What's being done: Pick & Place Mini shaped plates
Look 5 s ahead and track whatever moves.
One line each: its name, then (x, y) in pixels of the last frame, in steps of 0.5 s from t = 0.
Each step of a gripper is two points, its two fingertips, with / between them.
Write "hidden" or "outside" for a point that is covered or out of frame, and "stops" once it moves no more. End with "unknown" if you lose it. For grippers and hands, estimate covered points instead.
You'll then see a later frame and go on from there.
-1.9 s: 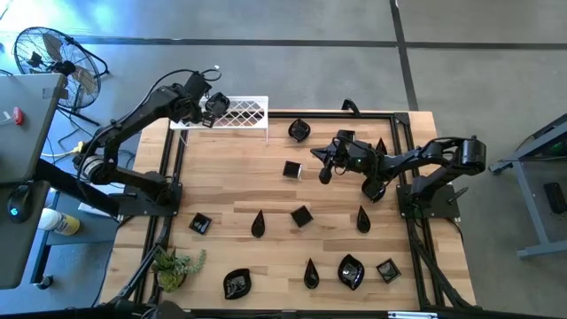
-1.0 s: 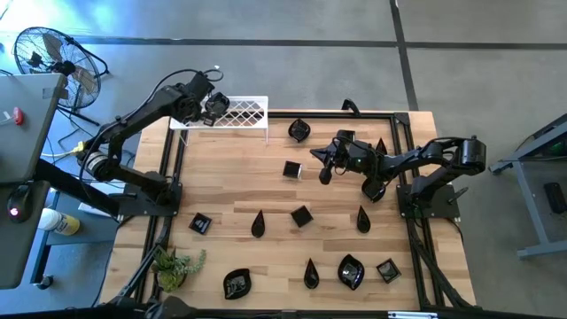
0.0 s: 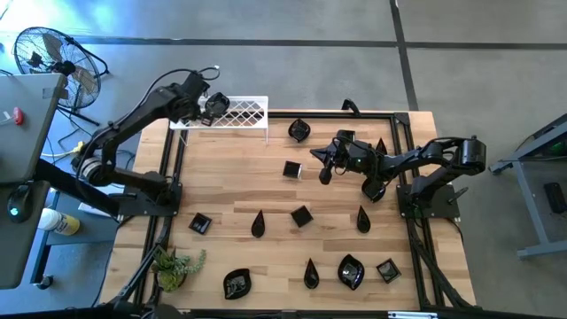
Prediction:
robot's left gripper: (191, 110)/(191, 110) (192, 116)/(192, 116) (191, 117)/(191, 117) (190, 117)/(190, 117) (189, 118)/(190, 118) (190, 115)/(190, 115) (194, 110)/(194, 110) (195, 102)/(195, 102) (239, 112)/(239, 112) (257, 145)/(257, 145) (256, 155)/(256, 155)
robot's right gripper: (310, 151)/(310, 151) (310, 151)/(310, 151) (310, 151)/(310, 151) (310, 151)/(310, 151) (310, 151)/(310, 151) (310, 151)/(310, 151) (310, 151)/(310, 151) (310, 151)/(310, 151) (310, 151)/(310, 151) (311, 153)/(311, 153) (308, 173)/(309, 172)

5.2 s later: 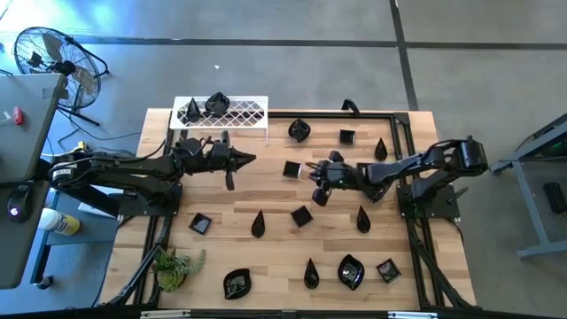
black square plate: (302, 216) (302, 216) (303, 215) (304, 214) (304, 215) (304, 216) (303, 215) (296, 207) (287, 197) (262, 174) (262, 169)
robot's right gripper: (308, 177)/(309, 175) (309, 194)/(312, 190) (304, 213)/(305, 211) (301, 213)/(303, 211) (310, 210)/(312, 206) (309, 211)/(310, 210) (308, 209)/(308, 209) (306, 203)/(306, 203) (291, 187)/(291, 187) (266, 170)/(266, 170) (268, 170)/(268, 170)

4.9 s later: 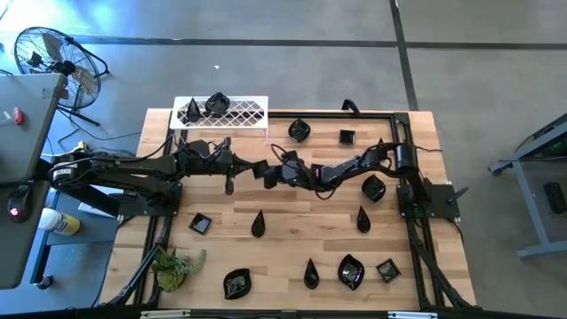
black square plate: (261, 169) (264, 170) (263, 174) (261, 178) (260, 179) (260, 179) (260, 179) (262, 177) (263, 173) (265, 169) (252, 129)
robot's left gripper: (255, 166)/(255, 166) (255, 166)/(255, 166) (255, 166)/(255, 166) (255, 167)/(255, 167) (253, 168)/(253, 168) (254, 173)/(255, 176) (263, 181)/(265, 185) (264, 182)/(266, 187) (265, 185)/(265, 186) (268, 175)/(268, 175) (252, 130)/(252, 130)
robot's right gripper: (268, 168)/(268, 168) (272, 168)/(272, 168) (268, 172)/(269, 172) (265, 177)/(268, 173) (285, 175)/(285, 175) (299, 165)/(299, 165) stops

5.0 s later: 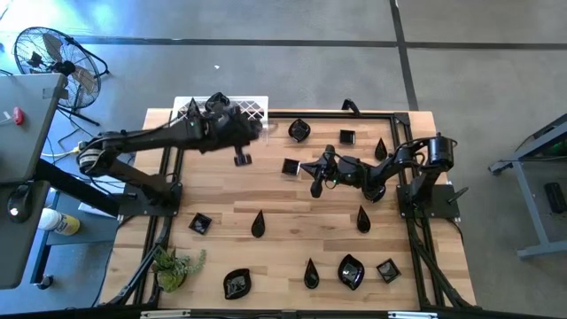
black square plate: (252, 129) (245, 108) stops
robot's left gripper: (252, 130)/(252, 130) (249, 109)/(249, 109) (247, 113)/(247, 113) (243, 111)/(243, 113) (245, 111)/(246, 117) (240, 110)/(240, 117) (248, 136)/(248, 136) (257, 139)/(257, 139) (260, 149)/(260, 150) (259, 153)/(259, 153) (259, 158)/(259, 158)
robot's right gripper: (300, 166)/(301, 165) (300, 166)/(301, 165) (300, 166)/(301, 165) (300, 166)/(301, 165) (301, 166)/(301, 166) (301, 166)/(301, 166) (301, 166)/(301, 166) (301, 166)/(301, 166) (302, 168)/(302, 168) (326, 169)/(326, 169) (358, 182)/(362, 180)

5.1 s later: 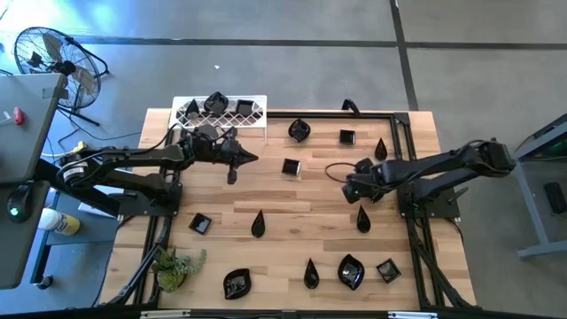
robot's left gripper: (259, 158)/(259, 158) (258, 161)/(258, 161) (258, 161)/(258, 161) (257, 162)/(257, 162) (258, 170)/(258, 170) (272, 170)/(272, 170) (285, 169)/(285, 174) stops
robot's right gripper: (360, 186)/(365, 184) (365, 192)/(369, 190) (363, 190)/(366, 188) (346, 179)/(351, 176) (311, 175)/(313, 170) (316, 158)/(316, 157) (321, 160)/(321, 160) stops

